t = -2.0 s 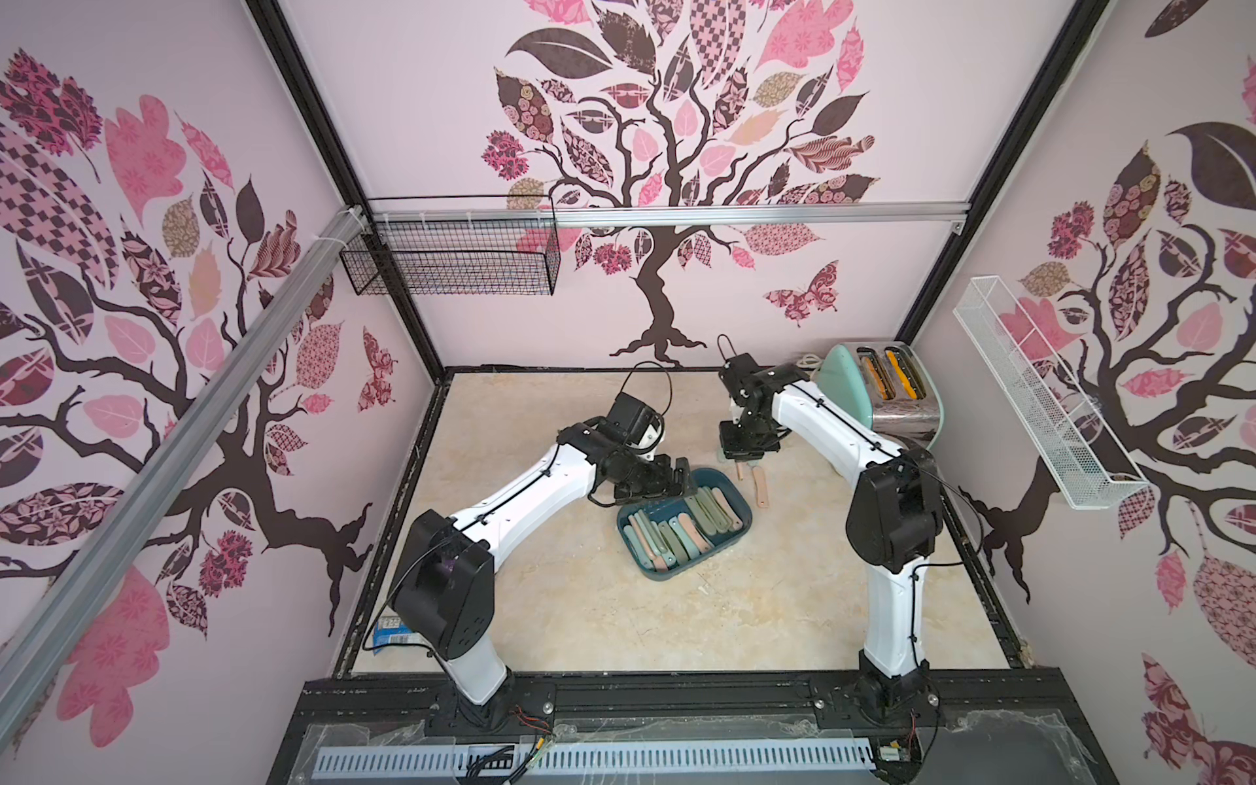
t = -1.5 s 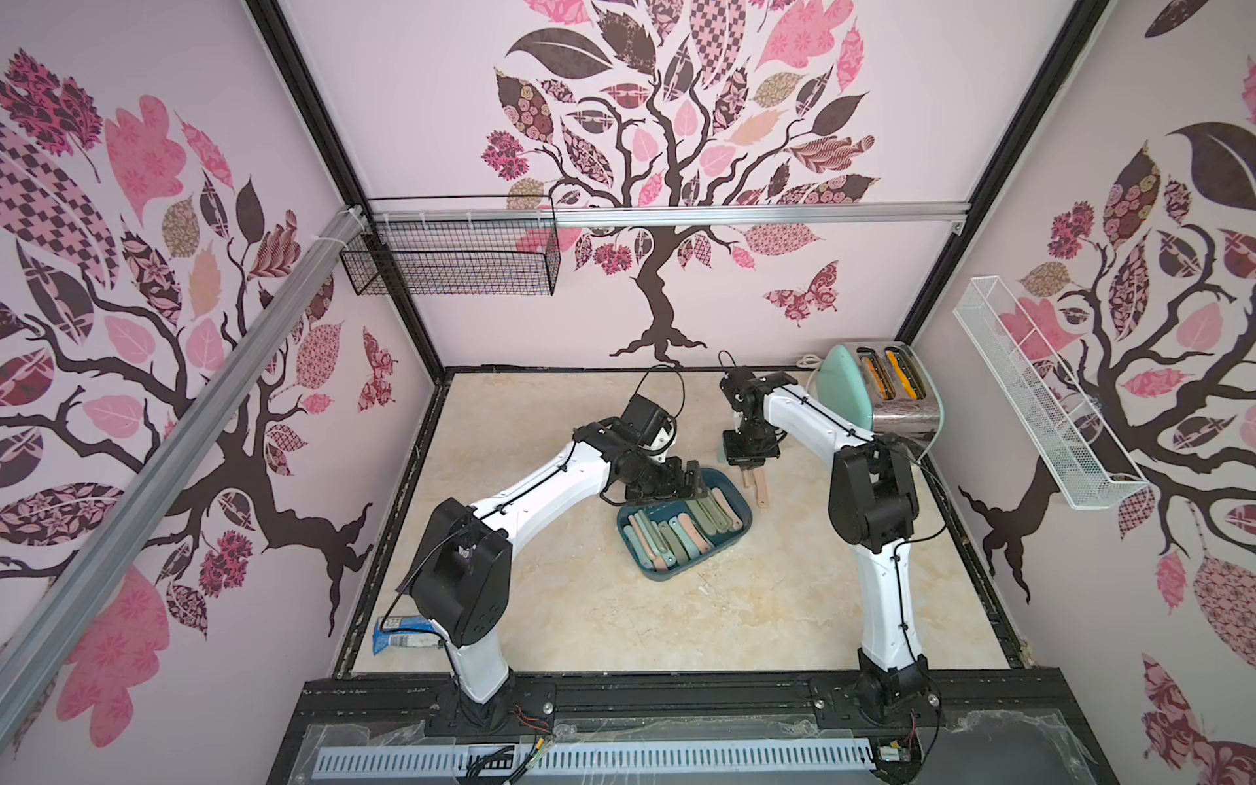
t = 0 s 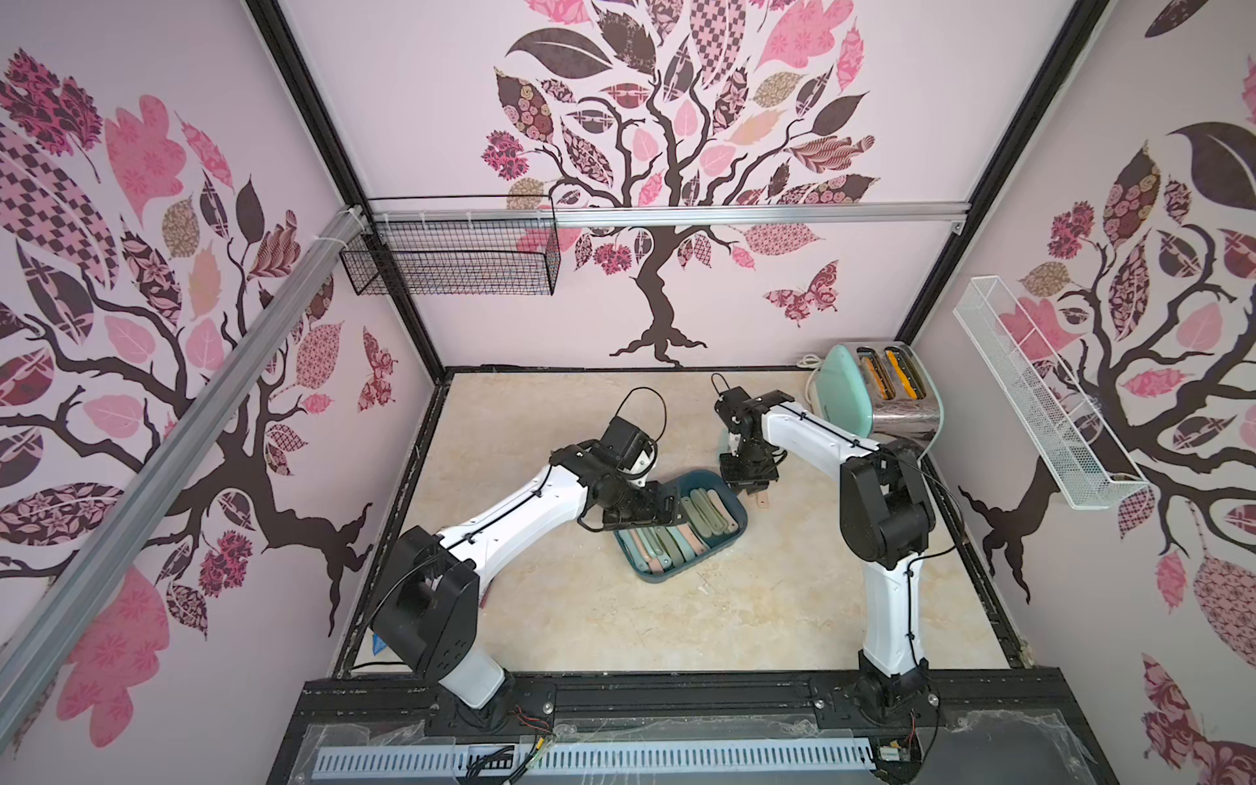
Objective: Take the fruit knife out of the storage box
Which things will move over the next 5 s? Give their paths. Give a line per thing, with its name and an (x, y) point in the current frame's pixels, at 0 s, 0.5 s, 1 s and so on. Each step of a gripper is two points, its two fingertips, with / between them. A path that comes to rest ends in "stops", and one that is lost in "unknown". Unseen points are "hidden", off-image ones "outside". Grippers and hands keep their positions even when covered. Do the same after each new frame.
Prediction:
robot's left gripper: (639, 522)/(684, 519) (633, 530)/(678, 526) (629, 532)/(674, 527) (628, 532)/(674, 526) (629, 532)/(674, 526) (622, 529)/(668, 524) (594, 549)/(641, 541) (585, 559)/(632, 550) stops
robot's right gripper: (733, 494)/(745, 493) (734, 494)/(745, 492) (746, 481)/(757, 480) (746, 482)/(751, 482) (754, 498)/(760, 498) (739, 465)/(746, 465) (683, 513)/(692, 509) (675, 524)/(687, 520) (681, 518)/(693, 513) (676, 525)/(689, 519) (678, 520)/(681, 518)

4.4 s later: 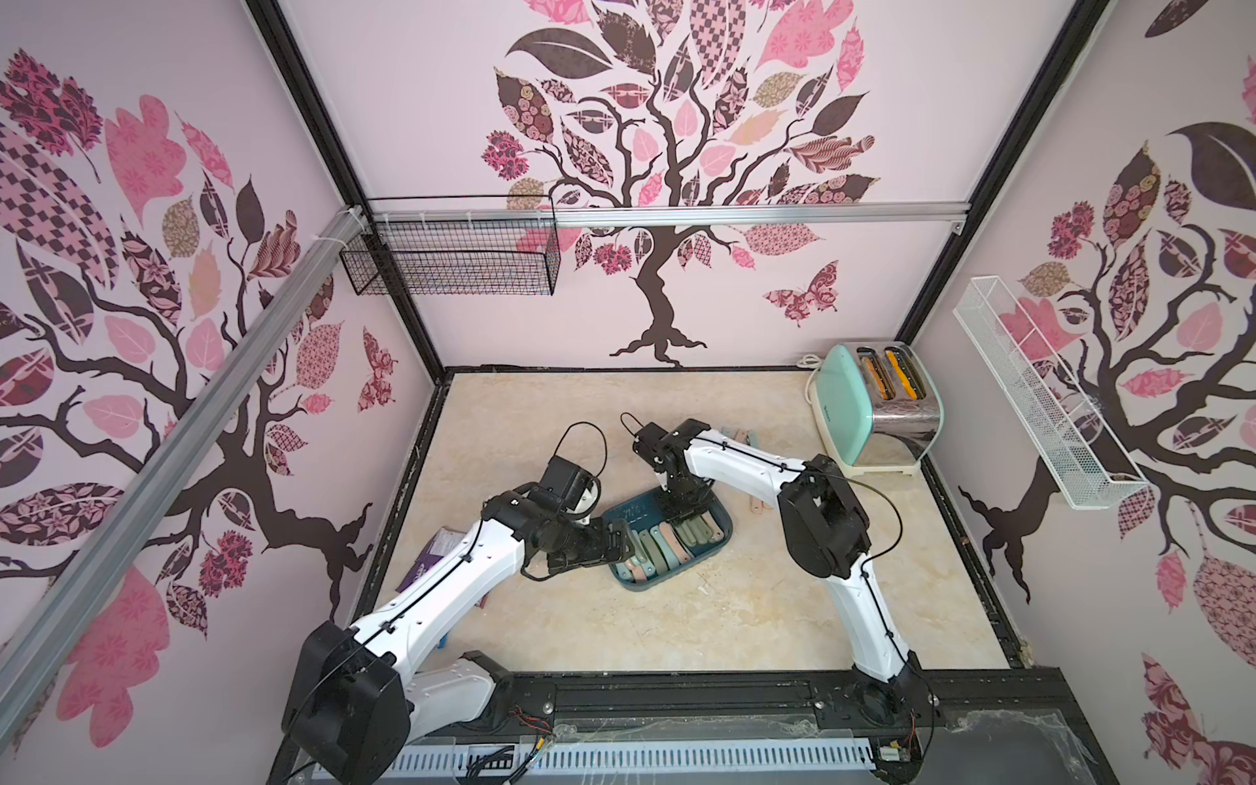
olive green fruit knife: (695, 522) (695, 522) (695, 520) (712, 492) (732, 487) stops
robot's left gripper: (586, 560)/(633, 552) (586, 563)/(633, 555) (593, 551)/(639, 544) (622, 514)/(665, 505) (649, 507)/(693, 500) (647, 511)/(691, 505) (648, 512)/(691, 506) (646, 515)/(690, 509) (620, 521)/(665, 514) (585, 552)/(631, 542) (581, 555)/(627, 545)
robot's right gripper: (677, 524)/(689, 519) (679, 520)/(682, 519) (678, 514)/(682, 512) (708, 481)/(711, 482) (727, 483)/(730, 484) (730, 486)/(733, 487) (733, 480)/(742, 480) (738, 481)/(747, 481) (696, 489)/(715, 486) (662, 526)/(697, 514) (674, 528)/(682, 525)

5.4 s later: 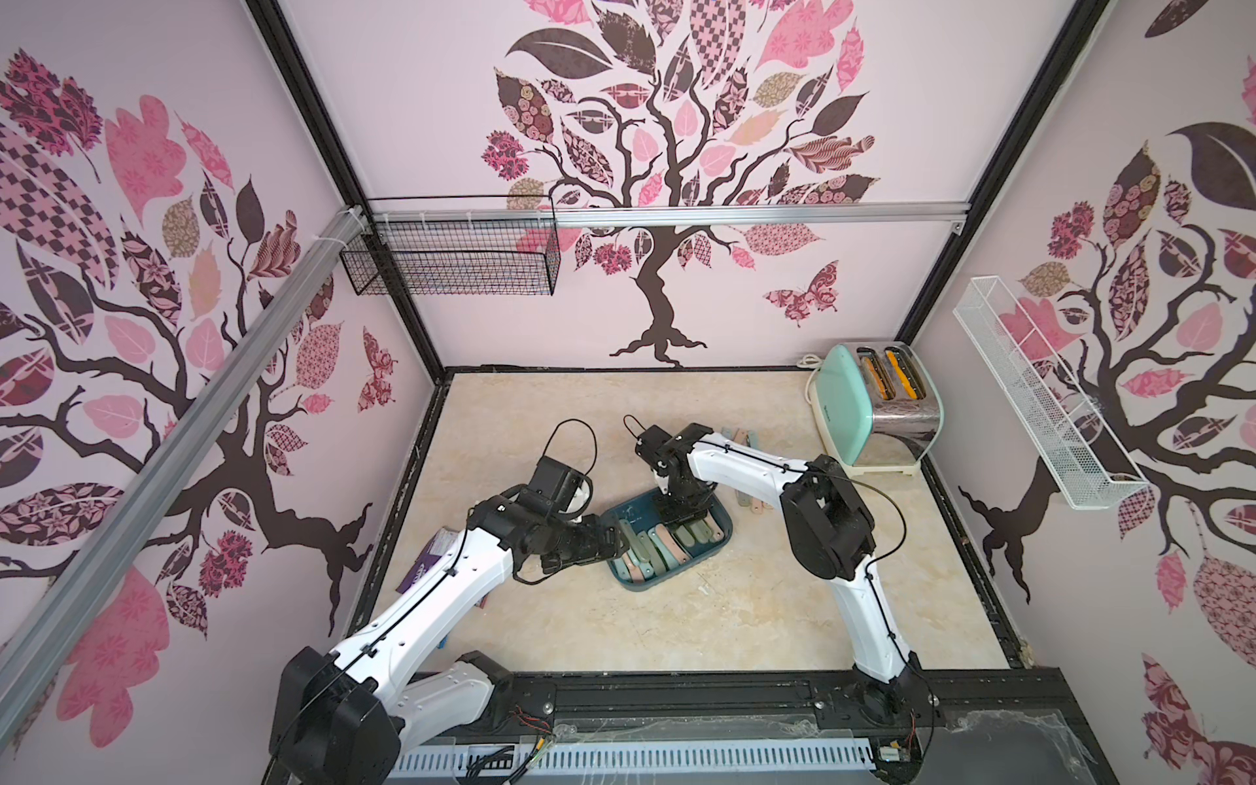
olive green fruit knife: (681, 528) (681, 527) (681, 522) (687, 504) (714, 475) (721, 484) stops
robot's left gripper: (581, 557)/(628, 546) (581, 558)/(628, 548) (589, 547)/(635, 538) (603, 528)/(648, 518) (632, 501)/(675, 491) (644, 511)/(688, 504) (635, 518)/(681, 513) (630, 517)/(676, 512) (608, 531)/(654, 524) (586, 550)/(633, 539) (583, 558)/(629, 546)
robot's right gripper: (670, 531)/(685, 525) (675, 529)/(681, 526) (670, 513)/(677, 510) (672, 496)/(680, 494) (714, 460)/(721, 459) (718, 480)/(725, 479) (721, 489)/(731, 488) (721, 489)/(736, 487) (713, 473)/(727, 471) (678, 515)/(690, 510) (691, 517)/(703, 510)

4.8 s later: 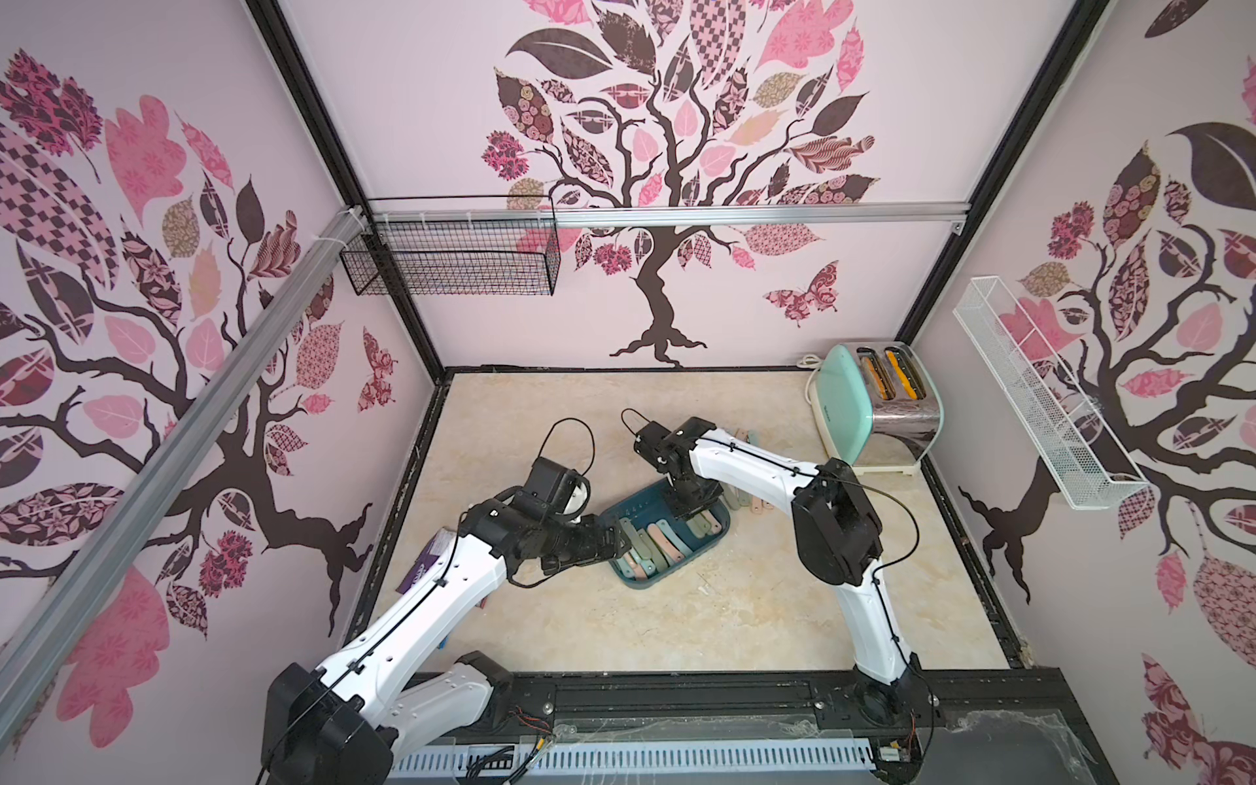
olive green fruit knife: (691, 518) (690, 518) (689, 520) (690, 517) (693, 508) (752, 469) (785, 475) (782, 481) stops
robot's left gripper: (583, 557)/(629, 545) (583, 559)/(630, 548) (584, 560)/(631, 550) (584, 562)/(630, 552) (597, 538)/(643, 529) (631, 507)/(675, 497) (662, 499)/(705, 492) (661, 503)/(703, 497) (655, 512)/(698, 505) (648, 513)/(691, 507) (599, 530)/(644, 523)
robot's right gripper: (690, 515)/(702, 508) (690, 516)/(699, 511) (682, 518)/(688, 514) (681, 520)/(684, 519) (684, 499)/(687, 497) (741, 464)/(746, 464) (784, 472)/(788, 472) (781, 481)/(786, 481) (775, 485)/(788, 484) (750, 452)/(764, 451) (675, 492)/(689, 486)

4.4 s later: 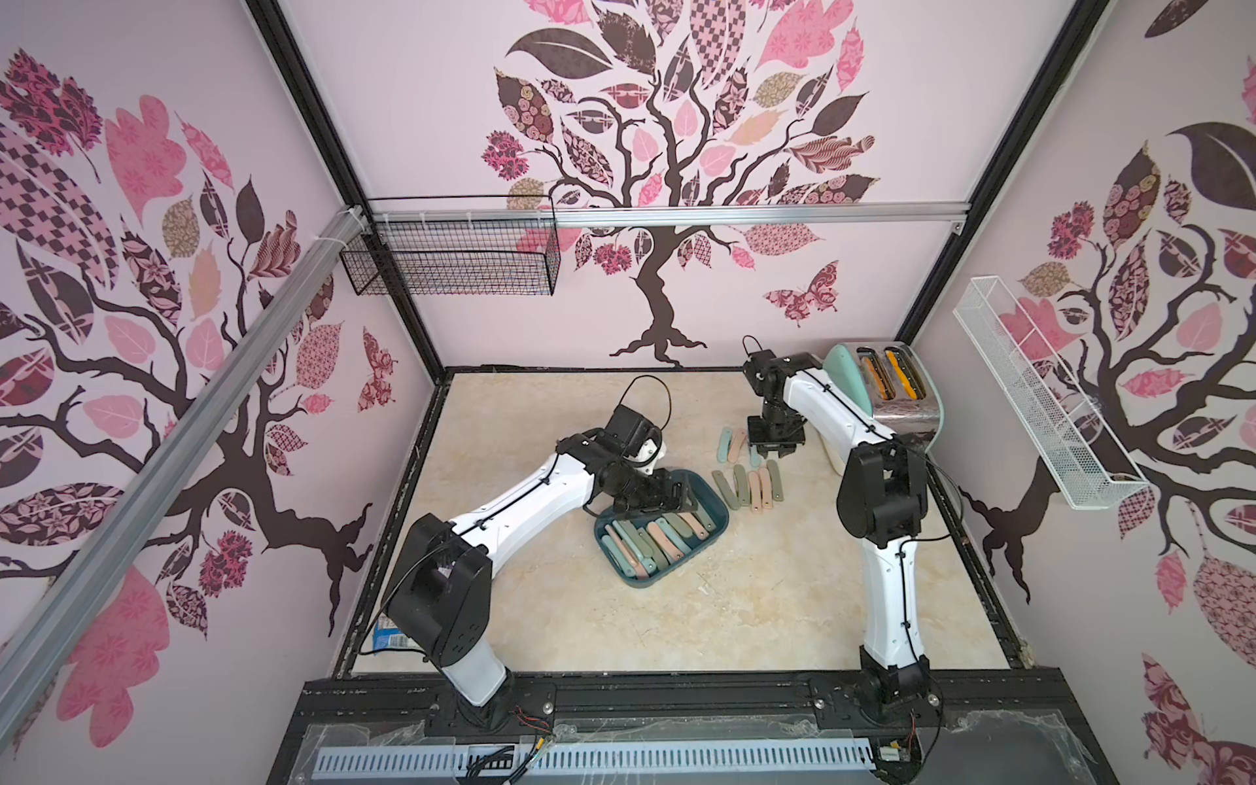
pink fruit knife: (689, 520) (689, 520) (689, 520) (689, 520) (690, 522) (690, 519) (688, 513) (688, 491) (706, 455) (709, 445) (706, 445)
robot's left gripper: (652, 512)/(695, 506) (606, 523)/(651, 516) (585, 549)/(632, 540) (583, 549)/(629, 541) (583, 551)/(630, 544) (586, 545)/(632, 538) (594, 535)/(640, 528) (600, 532)/(645, 525) (618, 511)/(661, 501) stops
robot's right gripper: (764, 456)/(777, 456) (686, 482)/(701, 477) (670, 514)/(683, 508) (677, 514)/(688, 509) (679, 516)/(692, 511) (681, 515)/(687, 512) (678, 507)/(685, 505) (679, 479)/(686, 477) (703, 431)/(710, 432) stops

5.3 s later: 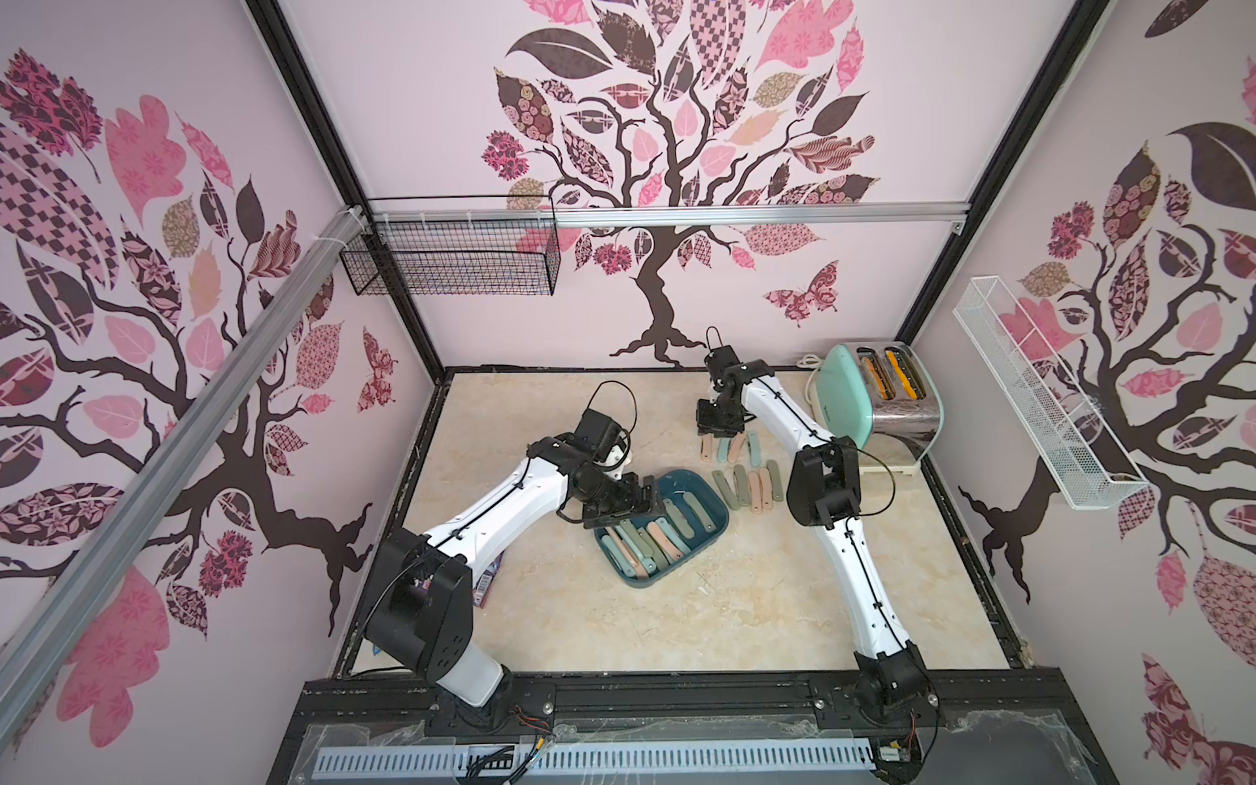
olive green fruit knife: (677, 518) (677, 518) (677, 518) (679, 522) (681, 522) (683, 522) (686, 519) (696, 498) (708, 485) stops
robot's left gripper: (620, 520)/(663, 510) (613, 519)/(658, 510) (586, 528)/(632, 519) (577, 544)/(624, 533) (576, 546)/(622, 536) (576, 547)/(623, 536) (580, 544)/(626, 533) (598, 527)/(642, 514) (619, 522)/(663, 512) (604, 530)/(649, 520) (601, 532)/(646, 522)
robot's right gripper: (699, 432)/(714, 434) (698, 426)/(713, 429) (654, 484)/(670, 481) (675, 523)/(691, 516) (673, 523)/(687, 516) (675, 521)/(684, 517) (678, 520)/(686, 516) (683, 493)/(692, 490) (718, 469)/(727, 467) (707, 486)/(715, 484) (706, 495)/(714, 494)

